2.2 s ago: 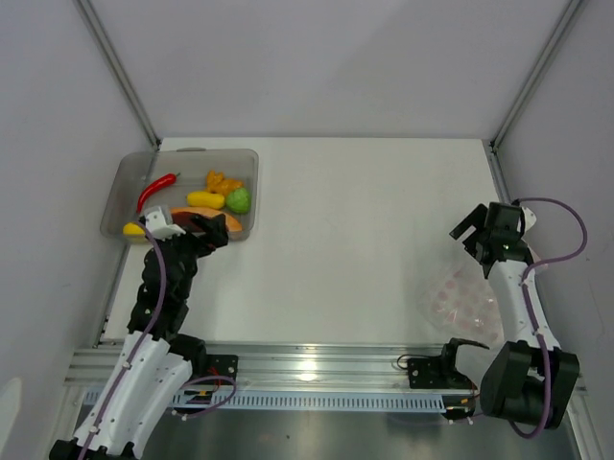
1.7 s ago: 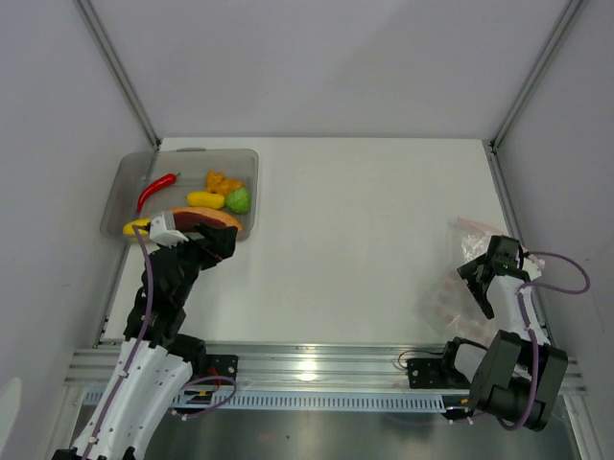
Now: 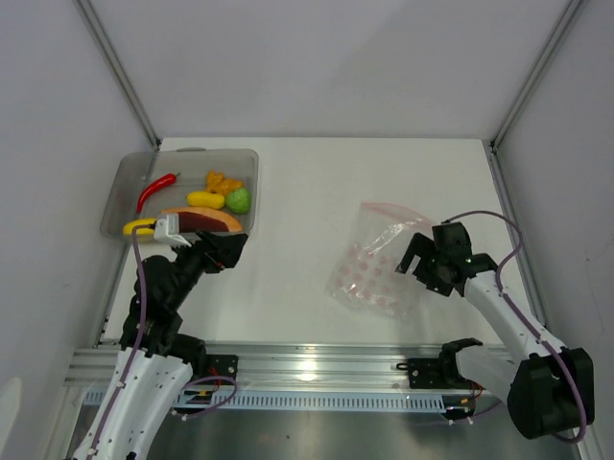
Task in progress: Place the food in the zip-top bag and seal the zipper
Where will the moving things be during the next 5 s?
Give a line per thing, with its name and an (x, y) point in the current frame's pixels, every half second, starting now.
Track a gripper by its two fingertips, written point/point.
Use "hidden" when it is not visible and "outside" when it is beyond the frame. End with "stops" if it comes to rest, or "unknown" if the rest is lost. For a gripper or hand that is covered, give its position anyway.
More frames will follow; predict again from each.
clear zip-top bag with pink zipper: (382, 261) (381, 261) (380, 261) (380, 261) (379, 259) (371, 257) (351, 266) (338, 290) (335, 303) (334, 307) (332, 308)
robot's left gripper: (224, 238)/(245, 234) (225, 238)/(246, 234) (231, 239)/(251, 235) (235, 240)/(254, 237) (250, 242)/(268, 242) (268, 236)/(284, 233) (285, 223)/(302, 216) (295, 233)/(312, 220) (293, 257)/(313, 240) (297, 265)/(316, 247) (311, 264)/(311, 264)
robot's right gripper: (398, 270)/(426, 285) (318, 254)/(344, 261) (417, 192)/(441, 210) (427, 221)/(446, 242) (424, 225)/(434, 239) (424, 218)/(424, 218) (376, 204)/(376, 204) (348, 250)/(348, 250) (345, 260)/(345, 260) (338, 271)/(338, 271) (328, 272)/(330, 270)

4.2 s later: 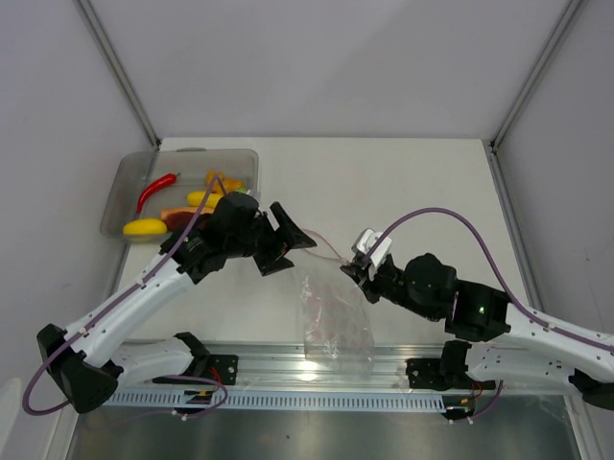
clear zip-top bag with pink zipper: (334, 306) (334, 309) (330, 307) (293, 276) (292, 276) (293, 272) (326, 245) (350, 237) (361, 243) stops
robot's left gripper: (294, 263)/(314, 244) (305, 265)/(309, 261) (311, 254)/(311, 254) (312, 251)/(312, 251) (315, 255)/(315, 255) (316, 255)/(316, 255) (359, 226)/(359, 226) (354, 237)/(354, 237) (329, 246)/(330, 247) (301, 238)/(322, 242) (248, 201)/(280, 197)
robot's right gripper: (341, 266)/(341, 266) (336, 272)/(336, 272) (320, 284)/(346, 253) (327, 246)/(363, 226) (319, 247)/(341, 241) (331, 255)/(331, 255) (385, 220)/(385, 220) (396, 217)/(396, 217) (355, 242)/(355, 242) (351, 239)/(351, 239) (347, 238)/(347, 238)

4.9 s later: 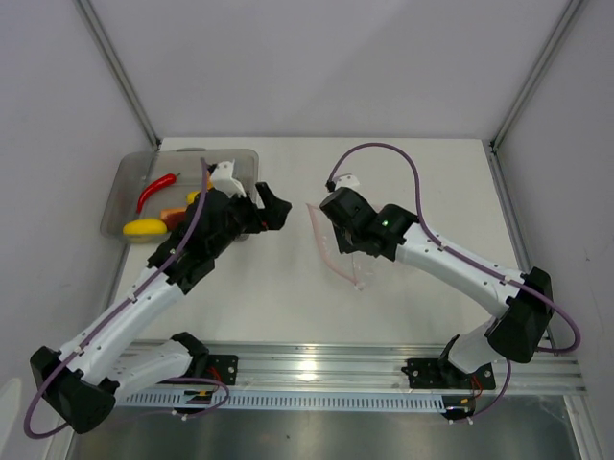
clear zip-top bag with pink zipper: (360, 241) (361, 240) (366, 239) (370, 238) (372, 239) (374, 237) (378, 238) (382, 248) (375, 252) (369, 256) (367, 259)
round green vegetable: hidden (238, 199) (238, 199) (238, 199) (238, 198) (236, 194) (250, 188) (308, 215) (330, 244) (332, 247) (333, 252)
robot's left gripper: (257, 205)/(288, 203) (215, 201)/(239, 178) (220, 207)/(233, 179) (230, 211)/(239, 184) (237, 211)/(244, 188) (235, 207)/(242, 186) (244, 199)/(257, 178) (301, 219)/(315, 213) (334, 260)/(345, 260) (322, 247)/(339, 243) (313, 252)/(336, 247)
robot's right gripper: (347, 239)/(347, 239) (350, 238)/(350, 238) (356, 235)/(356, 235) (362, 235)/(362, 235) (364, 236)/(364, 236) (366, 234)/(366, 234) (367, 232)/(367, 232) (362, 241)/(362, 241) (354, 247)/(354, 247) (350, 246)/(350, 246) (348, 246)/(348, 246)

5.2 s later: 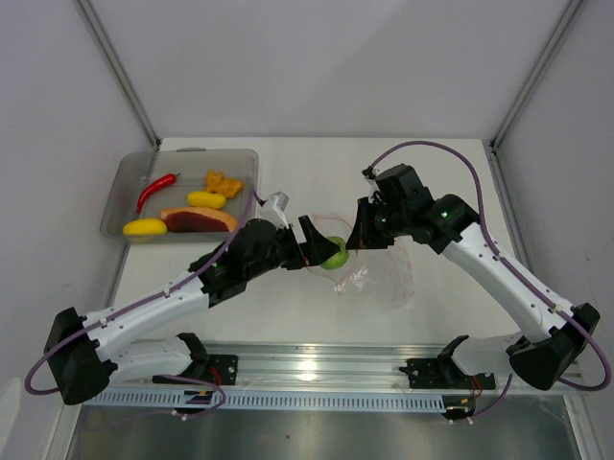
clear zip-top bag with pink zipper: (366, 260) (375, 256) (378, 256) (379, 256) (381, 255) (382, 255) (385, 253) stops
round green vegetable: (333, 253) (399, 244) (401, 240) (402, 235) (405, 233) (406, 232) hidden hidden hidden hidden hidden
robot's left gripper: (312, 251)/(338, 247) (303, 242)/(329, 240) (251, 220)/(281, 207) (215, 218)/(235, 191) (205, 211)/(215, 180) (203, 204)/(208, 173) (211, 205)/(214, 179) (207, 209)/(209, 185) (212, 205)/(212, 191) (213, 203)/(213, 192) (208, 208)/(209, 197)
robot's right gripper: (348, 246)/(348, 246) (349, 244)/(349, 244) (353, 244)/(353, 244) (355, 247)/(355, 247) (355, 250)/(355, 250) (355, 251)/(355, 251) (358, 252)/(358, 252) stops

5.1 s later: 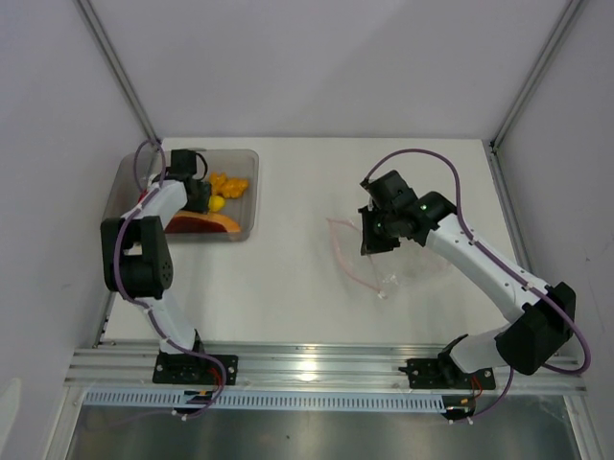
clear zip-top bag with pink zipper: (390, 254) (391, 253) (391, 253) (391, 254) (388, 257) (387, 258) (387, 259) (385, 261) (380, 263) (375, 265) (380, 261)
yellow squash: (206, 200) (222, 200) (267, 225) (297, 256) (337, 261) (348, 257) (349, 256) (348, 253) (347, 255) (359, 267) (407, 275)
robot's left gripper: (207, 208)/(209, 196) (224, 208)/(227, 198) (262, 229)/(266, 228) (295, 264)/(297, 267) (335, 268)/(336, 268) (346, 265)/(347, 262) (347, 267)/(349, 262) (344, 261)/(349, 254) (347, 259)/(354, 253) (336, 258)/(356, 242) (327, 247)/(346, 238)
robot's right gripper: (363, 252)/(363, 252) (368, 250)/(368, 250) (369, 249)/(369, 249) (367, 251)/(367, 251) (363, 254)/(363, 254) (364, 254)/(364, 254) (365, 252)/(365, 252) (363, 254)/(363, 254) (350, 256)/(350, 256) (349, 253)/(349, 253) (352, 251)/(352, 251)

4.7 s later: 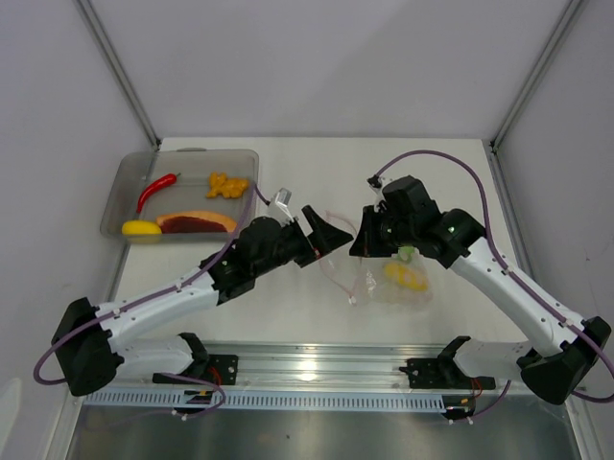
clear zip-top bag with pink zipper: (378, 262) (382, 260) (387, 261) (390, 262) (393, 262) (394, 261) (395, 261) (396, 261) stops
round green vegetable: (405, 249) (408, 248) (411, 245) (412, 244) (413, 243) hidden hidden hidden hidden (421, 235) (421, 235)
yellow squash: (406, 276) (409, 275) (415, 271) (420, 267) (423, 265) (426, 262) (428, 259) (429, 259) (430, 258) stops
robot's left gripper: (331, 249)/(351, 237) (316, 250)/(335, 246) (273, 242)/(295, 231) (225, 224)/(243, 201) (203, 208)/(212, 179) (181, 206)/(178, 176) (181, 189)/(171, 161) (179, 192)/(167, 165) (175, 194)/(162, 168) (172, 201)/(159, 176) (167, 193)/(154, 169)
robot's right gripper: (351, 252)/(351, 252) (356, 250)/(356, 250) (360, 255)/(360, 255) (364, 255)/(364, 255) (364, 259)/(364, 259) (366, 259)/(366, 259) (368, 257)/(368, 257) stops

